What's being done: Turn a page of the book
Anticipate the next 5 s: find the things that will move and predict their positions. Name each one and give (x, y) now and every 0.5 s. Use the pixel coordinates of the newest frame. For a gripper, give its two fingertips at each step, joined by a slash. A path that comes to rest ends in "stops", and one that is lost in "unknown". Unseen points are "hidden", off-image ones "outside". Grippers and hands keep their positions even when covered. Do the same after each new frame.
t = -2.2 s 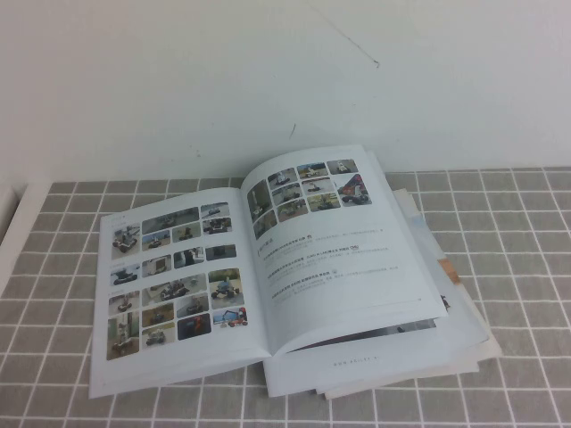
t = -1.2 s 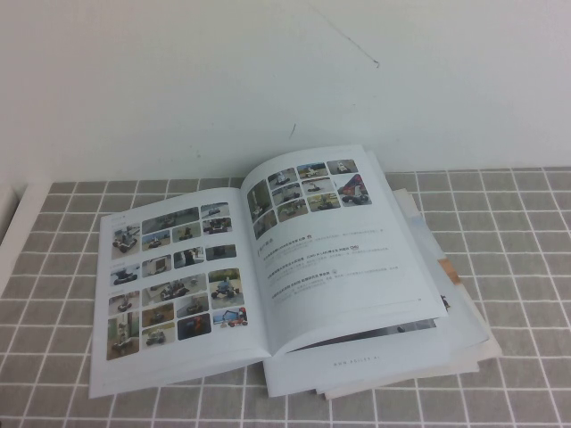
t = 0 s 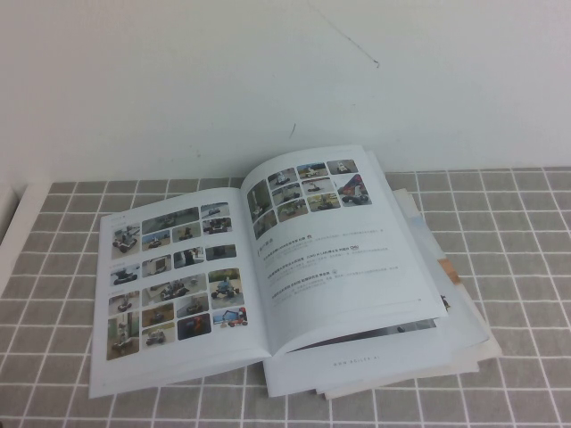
robot's left gripper: outside outside outside outside outside outside (56, 225)/(56, 225) (111, 258)/(111, 258) (112, 265)/(112, 265) (156, 284)/(156, 284) (172, 324)/(172, 324)
robot's right gripper: outside outside outside outside outside outside outside (514, 226)/(514, 226) (447, 249)/(465, 246) (394, 246)/(411, 241) (401, 266)/(420, 261)

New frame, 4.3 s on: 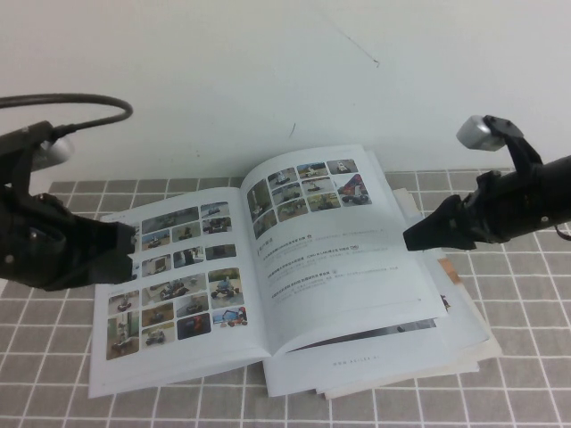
book page with photos and text: (337, 247) (335, 241) (332, 236) (304, 225) (253, 228) (194, 256) (174, 280) (177, 289) stops
robot's left gripper: (127, 268)/(127, 268) (169, 312)/(169, 312) (176, 321)/(176, 321) (177, 320)/(177, 320) (187, 283)/(187, 283) (147, 107)/(147, 107) (140, 268)/(140, 268) (152, 316)/(152, 316) (169, 304)/(169, 304) (121, 151)/(121, 151) outside
robot's right gripper: (407, 240)/(425, 237) (401, 253)/(420, 248) (391, 269)/(410, 267) (353, 203)/(360, 206) (235, 229)/(243, 223) (189, 324)/(202, 314) (196, 317)/(205, 308) (265, 226)/(266, 225) (359, 141)/(360, 141) outside outside

